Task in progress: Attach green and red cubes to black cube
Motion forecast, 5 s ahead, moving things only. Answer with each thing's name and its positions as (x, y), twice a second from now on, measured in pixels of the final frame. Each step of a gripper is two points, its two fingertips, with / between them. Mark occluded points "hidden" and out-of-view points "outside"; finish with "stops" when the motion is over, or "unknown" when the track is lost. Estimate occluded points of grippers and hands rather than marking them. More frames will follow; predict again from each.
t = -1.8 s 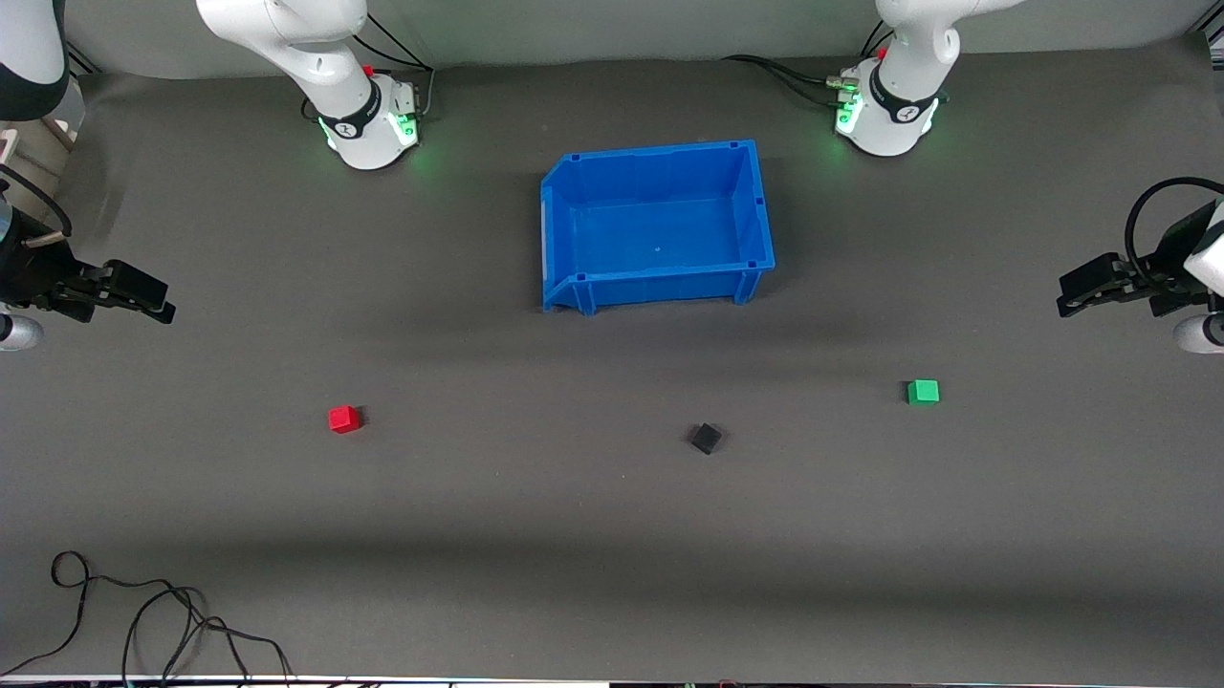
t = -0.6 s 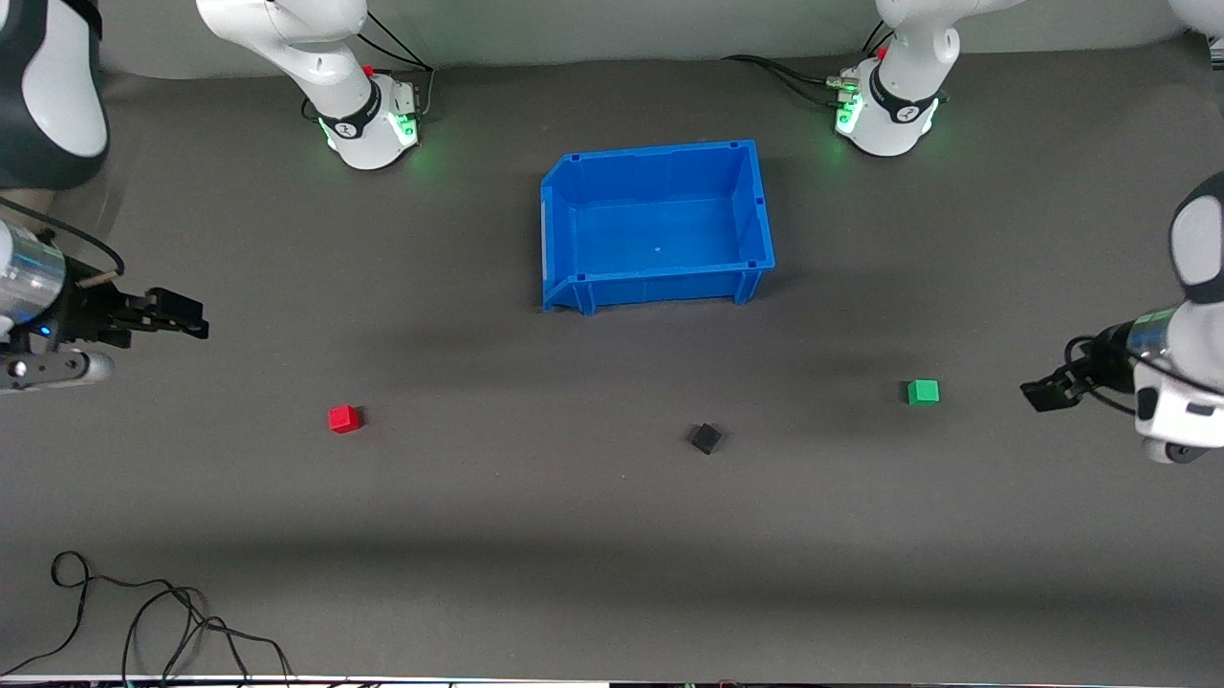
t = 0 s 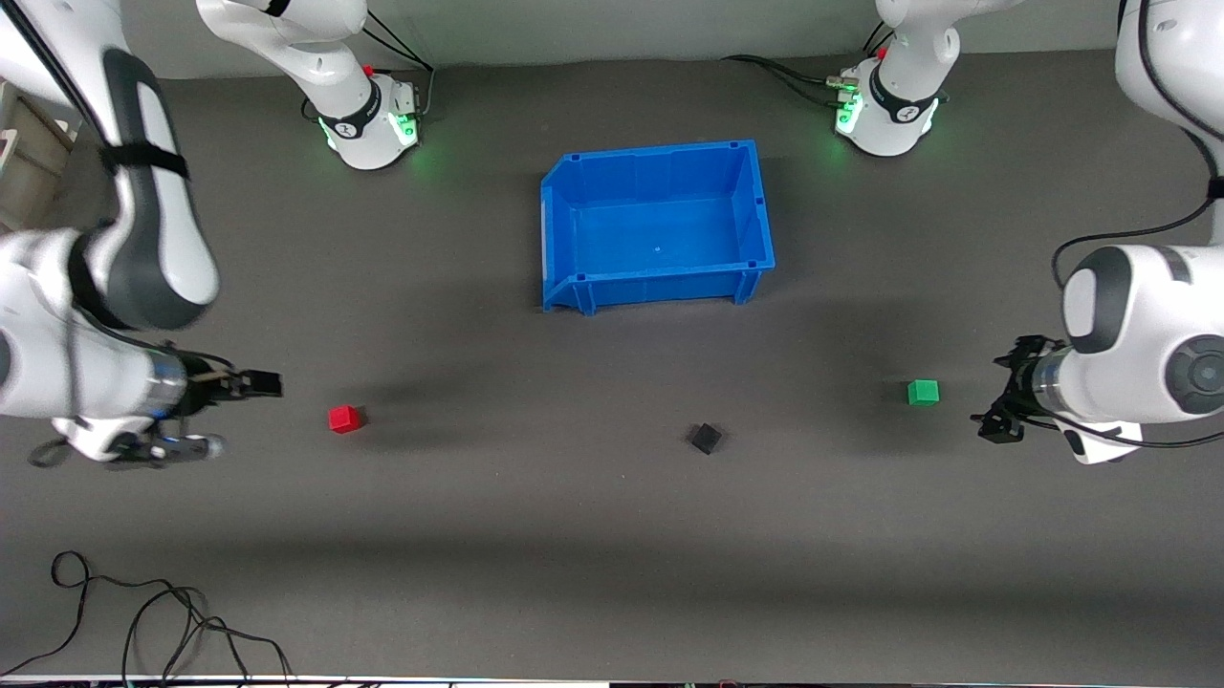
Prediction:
red cube: (344, 419) (344, 419) (344, 419) (344, 419) (344, 419) (345, 418) (358, 414) (370, 410) (415, 413) (481, 420) (546, 427)
green cube: (924, 392) (924, 392) (924, 392) (924, 392) (926, 394) (925, 397) (886, 411) (847, 426) (811, 436) (776, 442) (742, 449)
robot's left gripper: (976, 417)/(996, 365) (942, 421)/(946, 375) (922, 406)/(928, 363) (928, 408)/(934, 367) (926, 402)/(931, 373) (934, 408)/(938, 387) (937, 418)/(941, 396) (885, 440)/(889, 417) (769, 440)/(770, 417) (750, 452)/(752, 429) (750, 470)/(751, 448)
robot's right gripper: (220, 400)/(280, 392) (296, 430)/(347, 421) (320, 428)/(368, 420) (325, 428)/(369, 421) (323, 434)/(367, 426) (335, 433)/(360, 428) (342, 433)/(361, 432) (363, 420)/(374, 435) (416, 400)/(423, 421) (503, 408)/(505, 431) (541, 421)/(539, 444)

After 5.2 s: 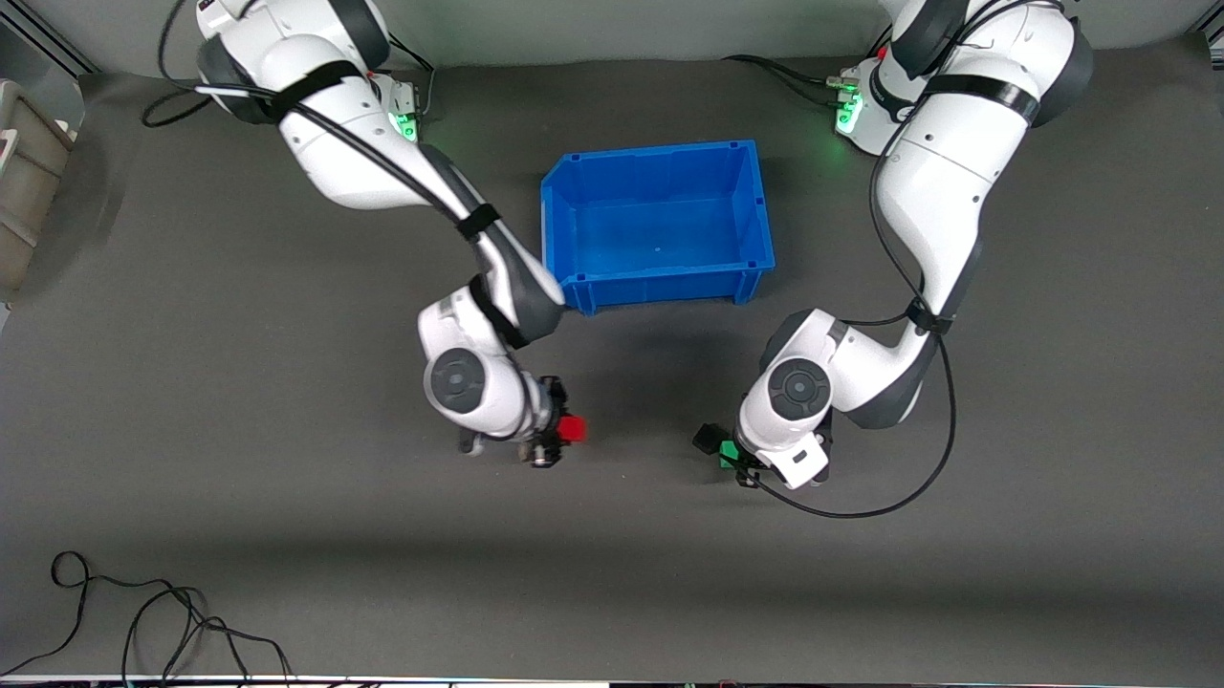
red cube: (572, 430) (603, 419) (614, 413) (614, 414) (616, 421) (611, 424) (612, 424) (614, 423) stops
green cube: (729, 451) (713, 447) (706, 453) (687, 450) (667, 441) (659, 434) (651, 425) (649, 423) (650, 430) (655, 429) (662, 425)
black cube: (706, 438) (695, 429) (686, 436) (666, 434) (646, 426) (639, 421) (632, 412) (633, 409) (638, 412) stops
robot's left gripper: (740, 466)/(742, 444) (719, 457)/(722, 435) (722, 469)/(719, 446) (697, 455)/(692, 433) (680, 452)/(674, 430) (678, 448)/(672, 426) (661, 433)/(657, 412) (663, 435)/(659, 413) (664, 443)/(660, 421) (676, 441)/(672, 420) (696, 446)/(692, 425)
robot's right gripper: (567, 420)/(565, 443) (603, 411)/(601, 433) (608, 406)/(607, 428) (606, 408)/(607, 429) (612, 413)/(611, 435) (604, 418)/(603, 439) (606, 417)/(606, 438) (606, 417)/(606, 438) (607, 415)/(607, 436) (611, 410)/(612, 431) (618, 420)/(618, 441)

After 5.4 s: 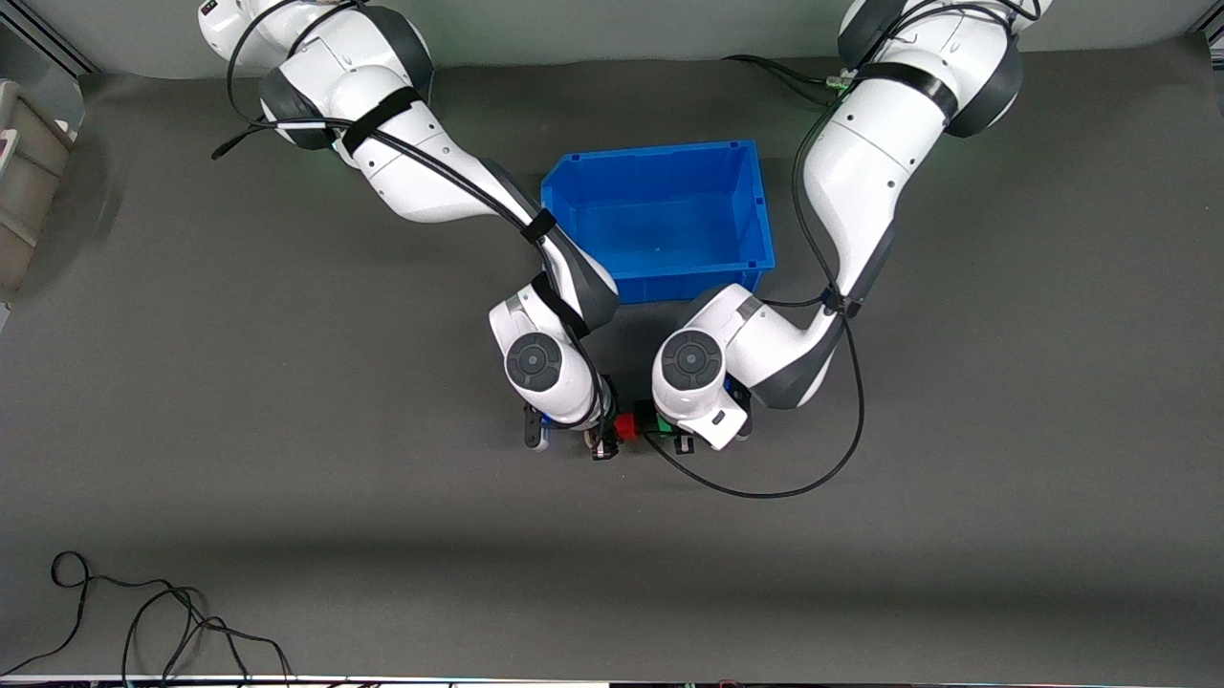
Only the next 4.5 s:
robot's left gripper: (679, 432)/(676, 411) (678, 430)/(676, 408) (680, 434)/(678, 399) (704, 453)/(701, 402) (772, 451)/(781, 395) (845, 427)/(881, 376) (960, 382)/(1024, 355) (998, 353)/(1071, 347) (1048, 327)/(1130, 326) (1099, 307)/(1191, 307)
robot's right gripper: (618, 421)/(618, 441) (618, 419)/(618, 440) (618, 418)/(618, 439) (618, 418)/(618, 439) (611, 397)/(615, 445) (554, 364)/(576, 417) (349, 315)/(408, 349) (247, 330)/(319, 340) (178, 334)/(251, 340) (131, 317)/(204, 317)

